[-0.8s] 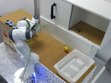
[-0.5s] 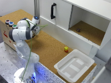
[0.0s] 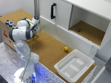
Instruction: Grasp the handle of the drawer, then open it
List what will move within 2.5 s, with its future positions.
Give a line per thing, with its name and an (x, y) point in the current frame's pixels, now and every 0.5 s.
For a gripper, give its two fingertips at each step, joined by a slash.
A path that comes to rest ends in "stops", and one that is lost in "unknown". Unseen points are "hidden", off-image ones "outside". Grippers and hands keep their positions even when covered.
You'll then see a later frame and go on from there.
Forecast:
wooden drawer with black handle: (22, 31) (22, 31) (23, 32) (25, 33) (27, 35) (29, 36)
gripper: (33, 32)/(32, 31) (34, 32)/(33, 31) (35, 33)/(34, 32) (37, 34)/(36, 33) (39, 36)/(38, 35) (41, 37)/(40, 36)

